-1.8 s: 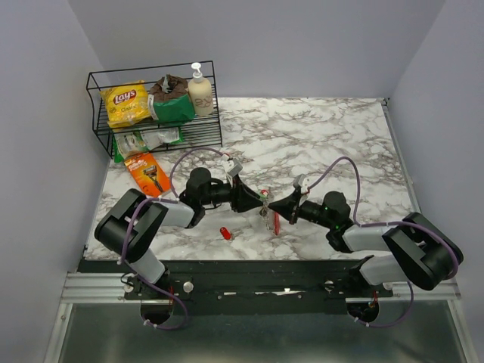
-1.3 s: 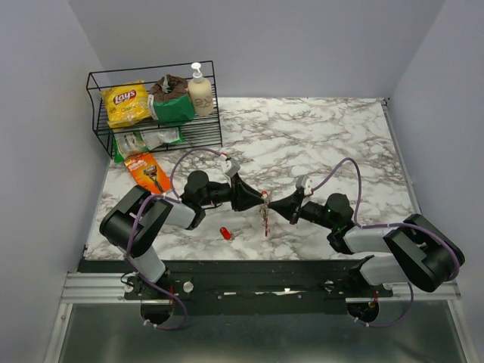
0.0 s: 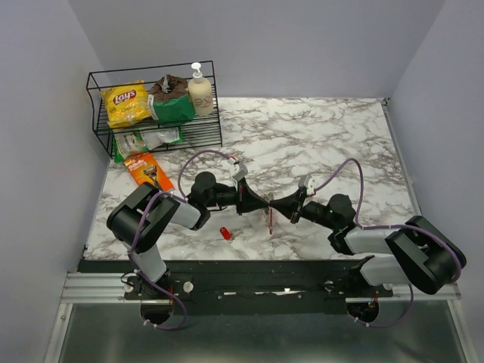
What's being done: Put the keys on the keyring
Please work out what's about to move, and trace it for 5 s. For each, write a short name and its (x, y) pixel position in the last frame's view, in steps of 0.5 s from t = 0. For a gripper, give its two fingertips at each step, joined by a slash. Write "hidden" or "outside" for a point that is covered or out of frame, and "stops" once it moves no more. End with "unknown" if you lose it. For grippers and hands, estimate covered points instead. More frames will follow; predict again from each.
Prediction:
metal keyring holder with red handle: (270, 213) (269, 206) (261, 201) (243, 185) (223, 184) (221, 185) (222, 188) (217, 186) stops
robot's left gripper: (268, 203)/(268, 203) (266, 200)/(266, 200) (261, 197)/(261, 197) (237, 180)/(237, 180) (216, 177)/(216, 177) (217, 183)/(217, 183) (214, 189)/(214, 189) (207, 187)/(207, 187) stops
robot's right gripper: (269, 202)/(269, 202) (273, 197)/(283, 182) (271, 196)/(285, 179) (260, 189)/(274, 173) (245, 218)/(259, 201) (234, 235)/(245, 217) (228, 244)/(235, 231) (226, 246)/(230, 237) (228, 244)/(228, 244) (231, 236)/(231, 236) (236, 228)/(236, 228)

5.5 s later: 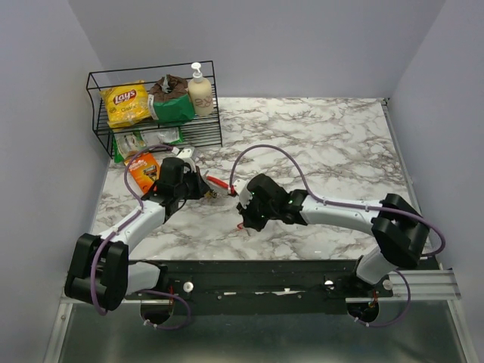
metal keyring holder with red handle: (217, 186) (228, 190) (239, 202) (230, 192) (224, 185) (219, 180) (219, 181) stops
key with red tag: (241, 226) (249, 217) (250, 224) (253, 229) (265, 217) (265, 218) (262, 221) hidden (259, 222) stops
robot's left gripper: (209, 187)/(209, 187) (218, 183)/(218, 183) (233, 196)/(233, 196) (223, 186)/(223, 186) (215, 179)/(215, 179) (209, 174)/(209, 174) (209, 175)/(209, 175) stops
robot's right gripper: (244, 224)/(244, 224) (247, 217)/(247, 217) (251, 222)/(251, 222) (254, 227)/(254, 227) (254, 222)/(266, 210) (255, 223)/(266, 213) (255, 216)/(263, 214) (257, 225)/(263, 225) (258, 226)/(261, 225) (259, 215)/(264, 213) (254, 217)/(264, 209)

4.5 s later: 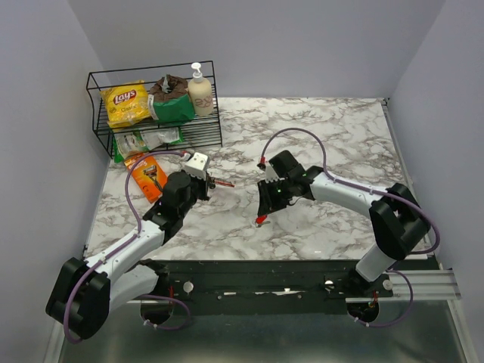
metal keyring holder with red handle: (220, 183) (220, 185) (220, 186) (220, 187) (220, 188) (220, 188) (220, 189) (220, 189) (220, 190) (220, 190) (226, 191)
robot's right gripper: (259, 215)/(264, 213) (254, 217)/(264, 209) (245, 223)/(253, 211) (248, 222)/(254, 215) (253, 226)/(256, 221) (255, 225)/(255, 225) (254, 222)/(254, 222) (254, 226)/(255, 225) (256, 228)/(258, 226) (258, 225)/(258, 225) (259, 209)/(259, 209)

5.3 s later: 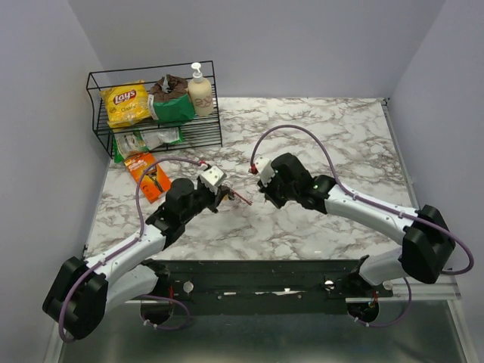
metal keyring holder with red handle: (236, 196) (249, 208) (252, 211) (252, 212) (252, 212) (253, 212) (253, 212) (253, 211) (253, 212) stops
key with red tag: hidden (260, 204) (255, 206) (253, 206) (254, 209) (252, 208) (251, 206) (250, 206) (250, 207) (250, 210) (249, 216)
robot's left gripper: (230, 189)/(230, 189) (244, 207)/(244, 207) (246, 206)/(246, 206) (247, 206)/(247, 206) (247, 206)/(247, 206) (247, 206)/(247, 206) (246, 205)/(246, 205) (246, 205)/(246, 205) (246, 207)/(246, 207) stops
robot's right gripper: (266, 197)/(266, 197) (263, 196)/(263, 196) (255, 203)/(255, 203) (252, 206)/(252, 206) (249, 203)/(249, 203) (251, 202)/(251, 202) (251, 201)/(251, 201) (251, 200)/(251, 200) (252, 203)/(252, 203) (251, 206)/(251, 205) (249, 210)/(253, 200)

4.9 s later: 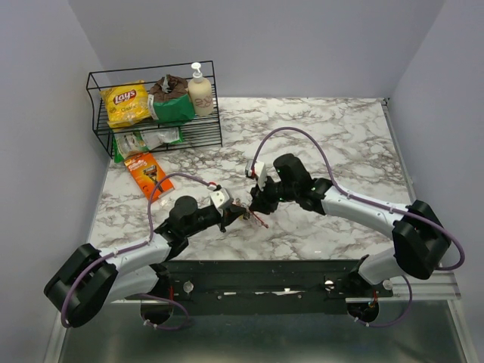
metal keyring holder with red handle: (253, 214) (250, 222) (248, 226) (246, 229) (246, 228) (246, 226) (246, 226) (246, 226) (246, 222) (245, 206) (246, 201)
key with red tag: (251, 213) (241, 225) (240, 212) (239, 201) (239, 201) (239, 201) (239, 201) (239, 201) (237, 201) (237, 222) (237, 230)
robot's left gripper: (247, 210)/(247, 210) (248, 209)/(248, 209) (247, 208)/(247, 208) (247, 208)/(247, 208) (230, 196)/(239, 201) (229, 215)/(239, 218) (230, 222)/(237, 224) (233, 226)/(235, 227) (236, 226)/(236, 226) (235, 208)/(235, 208) (236, 199)/(236, 199)
robot's right gripper: (249, 208)/(252, 202) (252, 209)/(260, 190) (253, 209)/(261, 190) (251, 214)/(256, 196) (246, 218)/(251, 202) (246, 208)/(254, 194) (247, 207)/(256, 193) (247, 205)/(256, 191) (247, 204)/(257, 191) (249, 198)/(257, 183) (246, 206)/(250, 191)

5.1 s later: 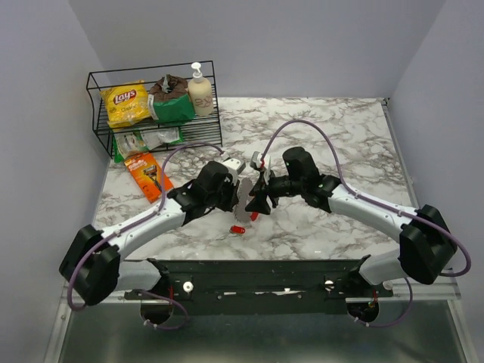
metal keyring holder with red handle: (246, 200) (252, 208) (254, 210) (256, 210) (256, 210) (256, 210) (256, 210) (255, 206) (253, 204) (250, 208) (249, 210)
robot's left gripper: (238, 201)/(238, 201) (242, 204)/(247, 207) (239, 204)/(245, 206) (243, 205)/(248, 207) (242, 203)/(247, 205) (241, 207)/(245, 208) (244, 208)/(244, 208) (244, 201)/(244, 201) (244, 198)/(244, 198) (241, 202)/(241, 202) (224, 195)/(238, 200)
robot's right gripper: (245, 208)/(249, 195) (250, 201)/(257, 189) (251, 197)/(259, 186) (252, 196)/(260, 184) (252, 195)/(260, 184) (252, 195)/(260, 184) (253, 196)/(260, 184) (251, 201)/(254, 191) stops

